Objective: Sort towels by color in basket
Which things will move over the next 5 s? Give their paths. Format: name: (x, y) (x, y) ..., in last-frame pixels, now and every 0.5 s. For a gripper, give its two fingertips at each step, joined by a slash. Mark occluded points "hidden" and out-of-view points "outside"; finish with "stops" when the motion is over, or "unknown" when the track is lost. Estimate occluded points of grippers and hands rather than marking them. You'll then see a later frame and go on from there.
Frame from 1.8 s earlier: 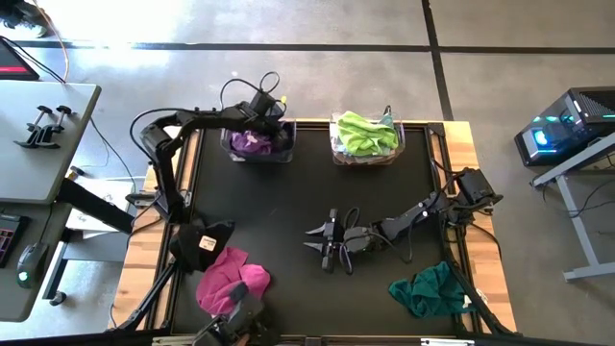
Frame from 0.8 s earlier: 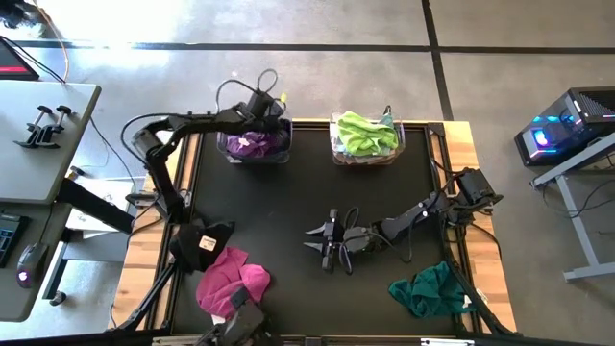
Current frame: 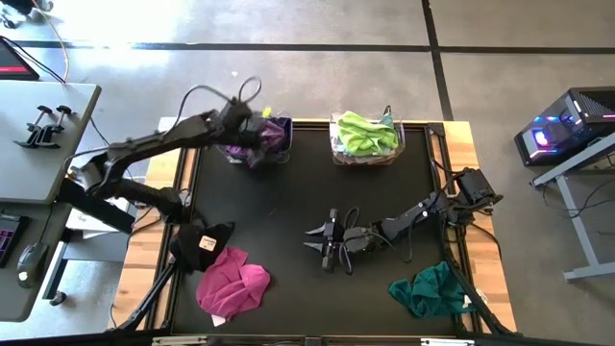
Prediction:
teal towel: (430, 291) (430, 291) (430, 291) (430, 291) (430, 291) (430, 291) (430, 291) (431, 291) (378, 262) (338, 234) (320, 212)
left gripper: (261, 144)/(258, 148) (251, 151)/(247, 154) (250, 146)/(246, 150) (254, 143)/(250, 147) (259, 140)/(256, 144) (267, 163)/(265, 168) (275, 186)/(273, 192) (282, 203)/(281, 211) (283, 207)/(282, 215) (293, 225)/(291, 239) (302, 217)/(307, 231)
right gripper: (305, 233)/(303, 243) (305, 230)/(303, 241) (304, 229)/(302, 240) (306, 226)/(304, 236) (309, 222)/(307, 233) (347, 246)/(349, 258) (385, 271)/(392, 283) (418, 292)/(425, 301) (378, 263)/(378, 268) (342, 236)/(341, 240) (324, 212)/(324, 217)

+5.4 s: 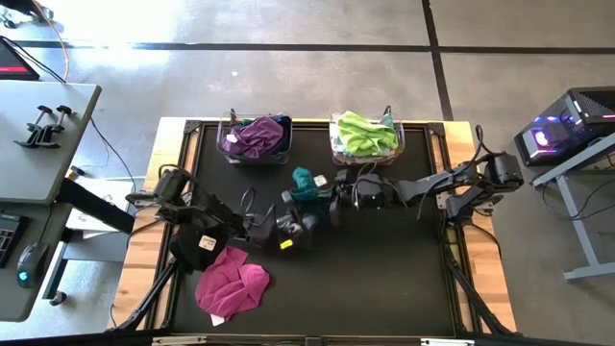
teal towel: (309, 195) (308, 198) (313, 197) (321, 204) (324, 217) (323, 224) (322, 225) (307, 214) (288, 185) (268, 152) (258, 132)
left gripper: (307, 206)/(321, 217) (305, 202)/(322, 215) (304, 199)/(321, 213) (311, 207)/(323, 221) (321, 220)/(326, 236) (330, 222)/(330, 237) (335, 220)/(335, 225) (314, 209)/(315, 214) (293, 182)/(293, 187) (273, 152)/(271, 156) (259, 131)/(255, 135)
right gripper: (313, 193)/(313, 198) (313, 199)/(313, 204) (317, 202)/(317, 207) (325, 213)/(326, 217) (328, 220)/(329, 225) (328, 220)/(330, 225) (329, 220)/(331, 228) (338, 217)/(339, 227) (344, 219)/(343, 230) stops

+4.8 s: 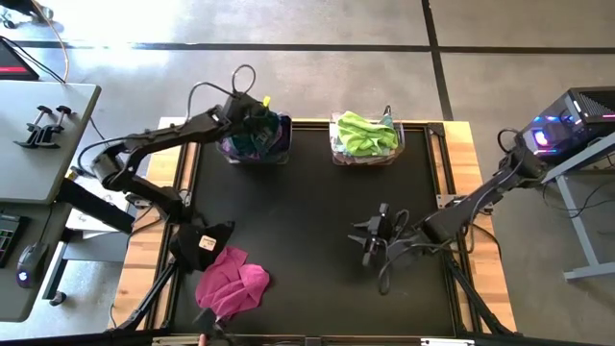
teal towel: (256, 132) (261, 134) (266, 136) (267, 136) (268, 136) (267, 137) (261, 137) stops
left gripper: (261, 134)/(258, 137) (256, 127)/(252, 131) (267, 137)/(259, 143) (260, 130)/(253, 138) (265, 138)/(260, 147) (265, 146)/(261, 154) (251, 148)/(248, 154) (240, 150)/(239, 153) (237, 153)/(235, 156) stops
right gripper: (352, 224)/(347, 235) (343, 217)/(337, 227) (343, 219)/(337, 229) (322, 193)/(318, 203) (298, 153)/(297, 163) (282, 138)/(284, 147) (278, 141)/(280, 147) (277, 140)/(278, 143) (276, 136)/(278, 140) (279, 135)/(281, 140) (280, 134)/(283, 143)

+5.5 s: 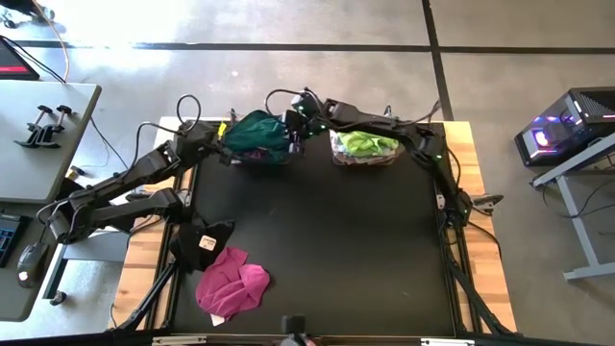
black towel: (200, 245) (200, 245) (200, 245) (200, 245) (200, 245) (200, 245) (200, 245) (200, 245) (199, 247) (197, 254) (230, 242)
left gripper: (235, 152)/(230, 161) (241, 138)/(235, 148) (255, 141)/(251, 146) (259, 145)/(255, 149) (263, 144)/(259, 148) (265, 143)/(261, 147) (260, 146)/(256, 150) (259, 173)/(253, 178) (240, 242)/(225, 244) (221, 258)/(209, 255) (242, 248)/(233, 247)
right gripper: (282, 134)/(285, 145) (301, 141)/(301, 148) (309, 161)/(310, 165) (309, 170)/(310, 174) (312, 174)/(313, 179) (315, 178)/(316, 183) (313, 180)/(314, 185) (312, 182)/(313, 186) (308, 187)/(309, 190) (304, 193)/(305, 196) (306, 195)/(307, 198)

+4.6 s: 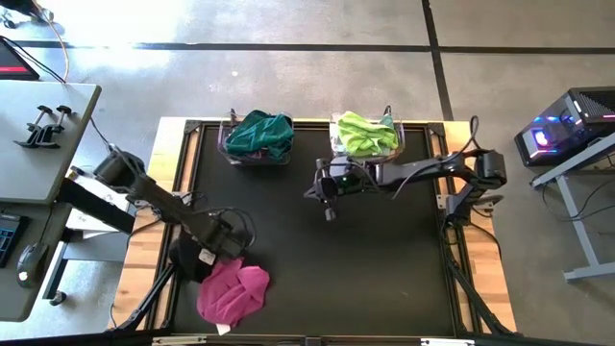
black towel: (197, 256) (238, 239) (280, 222) (281, 224) (282, 225) (282, 219) (269, 184) (254, 133) stops
left gripper: (217, 261)/(206, 257) (248, 245)/(240, 244) (279, 229)/(275, 232) (281, 228)/(278, 231) (285, 227)/(281, 230) (289, 221)/(284, 225) (275, 187)/(273, 192) (263, 139)/(262, 144) (268, 143)/(262, 151) (266, 141)/(256, 151) (260, 134)/(251, 140)
right gripper: (303, 194)/(304, 197) (307, 195)/(308, 198) (311, 195)/(312, 199) (310, 200)/(311, 204) (310, 205)/(311, 209) (310, 208)/(311, 211) (309, 208)/(310, 212) (304, 211)/(305, 214) stops

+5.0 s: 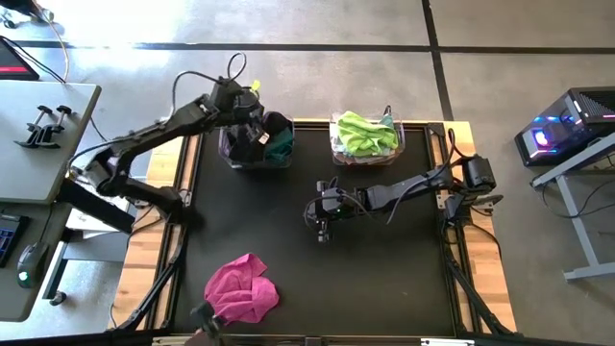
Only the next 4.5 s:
pink towel: (240, 290) (240, 290) (240, 290) (240, 290) (240, 290) (240, 290) (264, 266) (288, 242) (287, 239) (286, 235)
left gripper: (260, 134)/(251, 140) (260, 146)/(254, 150) (260, 146)/(255, 149) (262, 154)/(258, 159) (259, 206)/(250, 213) (250, 280)/(233, 288) (270, 271)/(259, 277) (288, 247)/(284, 252) (271, 247)/(261, 256) (254, 247)/(237, 260)
right gripper: (304, 214)/(305, 217) (303, 215)/(304, 218) (302, 215)/(303, 218) (301, 216)/(302, 219) (298, 215)/(299, 218) (293, 212)/(294, 215) (301, 209)/(302, 211) (308, 209)/(311, 212) (299, 223)/(310, 227) (289, 237)/(309, 242)

